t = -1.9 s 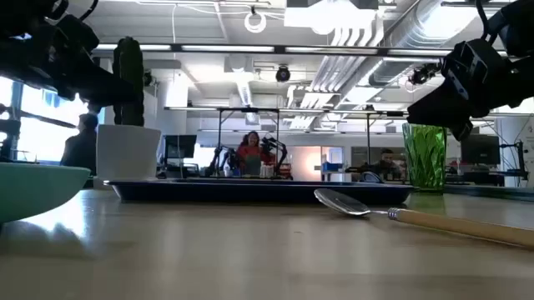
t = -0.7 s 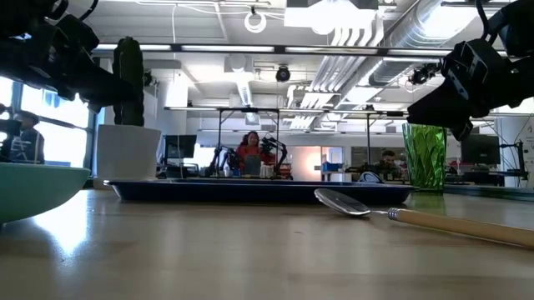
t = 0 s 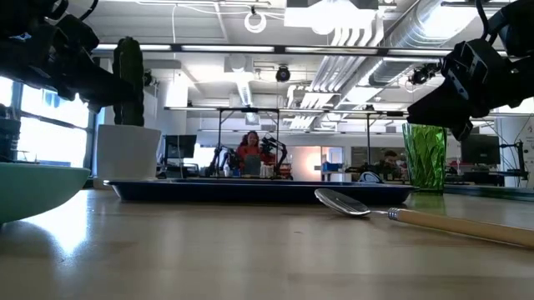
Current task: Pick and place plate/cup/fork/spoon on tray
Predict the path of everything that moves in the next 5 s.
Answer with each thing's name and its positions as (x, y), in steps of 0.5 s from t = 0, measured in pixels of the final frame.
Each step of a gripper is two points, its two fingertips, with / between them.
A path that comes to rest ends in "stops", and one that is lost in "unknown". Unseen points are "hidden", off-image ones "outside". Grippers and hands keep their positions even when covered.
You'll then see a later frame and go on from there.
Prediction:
robot's left gripper: (141, 99)/(136, 91) (141, 99)/(136, 91) (141, 99)/(136, 91) (142, 96)/(137, 88) (145, 82)/(141, 71) (147, 45)/(141, 30) (144, 12)/outside (153, 3)/outside (167, 4)/outside (165, 35)/(158, 17) (130, 69)/(116, 53)

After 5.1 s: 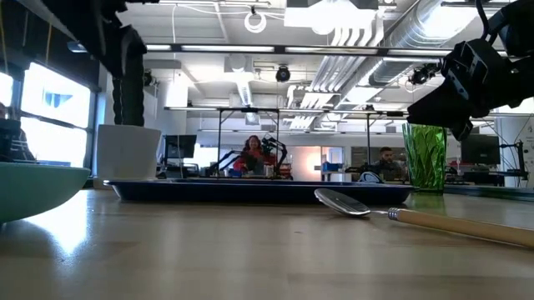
teal plate: (35, 190) (35, 190) (35, 190) (37, 187) (44, 178) (49, 193) (71, 183) (144, 140) (253, 150) (257, 156) (266, 163)
robot's left gripper: (120, 78)/(104, 62) (93, 127)/(72, 116) (85, 159)/(62, 154) (72, 193)/(47, 194) (62, 198)/(52, 199) (28, 195)/(28, 195) (60, 175)/(60, 175) (137, 141)/(137, 141) (186, 144)/(186, 144) (190, 148)/(190, 148) (203, 162)/(204, 162)

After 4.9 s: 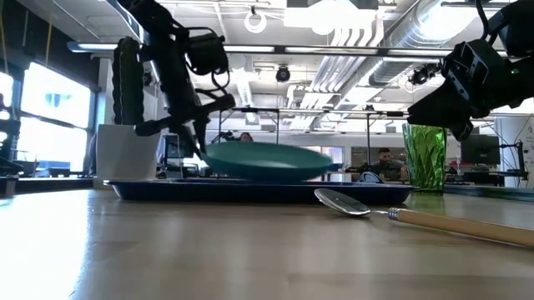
teal plate: (265, 161) (267, 173) (263, 177) stops
robot's left gripper: (204, 158)/(204, 158) (201, 172)/(202, 172) (194, 174)/(195, 174) (192, 175)/(197, 173) (192, 174)/(198, 172) (192, 174)/(197, 172) (193, 166)/(199, 165) (205, 133)/(210, 130) (233, 68)/(236, 64) (224, 13)/(224, 7) outside

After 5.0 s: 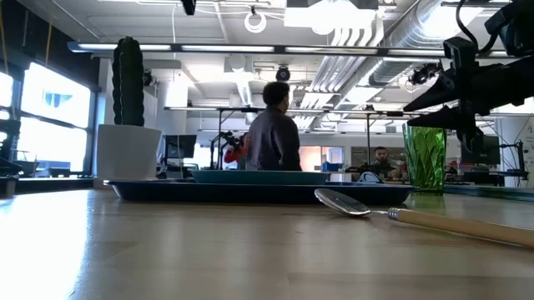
green translucent cup: (426, 157) (426, 157) (426, 157) (426, 157) (426, 157) (426, 157) (426, 157) (429, 156) (428, 153) (404, 125) (365, 81)
robot's right gripper: (403, 112)/(406, 123) (399, 48)/(399, 60) (407, 27)/(411, 36) (411, 57)/(419, 61) (413, 85)/(421, 89) (409, 110)/(422, 113) (406, 130)/(418, 130) (412, 135)/(413, 135) (411, 134)/(411, 134) (390, 103)/(390, 103) (360, 56)/(360, 56)

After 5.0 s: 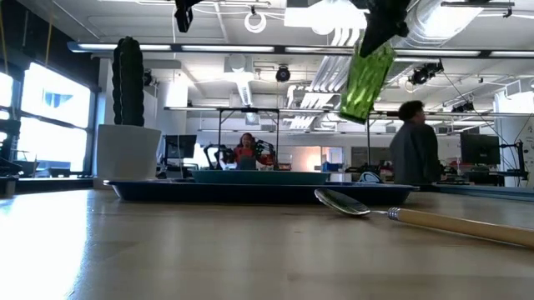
green translucent cup: (365, 81) (333, 74) (293, 62) (275, 78) (284, 113) (286, 117) (286, 120) stops
robot's left gripper: outside (220, 18)/(220, 13) (213, 32)/(214, 27) (210, 39)/(212, 34) (210, 39)/(211, 34) (208, 43)/(209, 38) (206, 47)/(208, 42) stops
robot's right gripper: (360, 56)/(360, 56) (338, 38)/(338, 38) (300, 12)/(300, 12) (301, 21)/(301, 21) (315, 67)/(315, 67) (319, 67)/(312, 69) (308, 64)/(298, 68) (303, 66)/(294, 69) (295, 62)/(287, 65) (291, 59)/(286, 64) (287, 55)/(281, 62)

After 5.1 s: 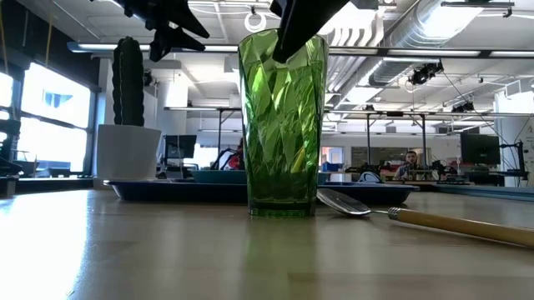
green translucent cup: (283, 120) (283, 120) (283, 120) (283, 120) (283, 120) (283, 120) (283, 120) (283, 120) (283, 120) (276, 118) (265, 113)
robot's left gripper: (205, 49)/(209, 39) (205, 49)/(209, 39) (207, 42)/(209, 31) (207, 11)/outside (216, 13)/outside (212, 12)/outside (225, 42)/(230, 25) (250, 59)/(257, 42) (263, 76)/(271, 60) (259, 94)/(265, 83) (259, 89)/(259, 88)
robot's right gripper: (289, 53)/(282, 61) outside/(274, 10) outside outside outside outside/(312, 2) (299, 14)/(310, 19) stops

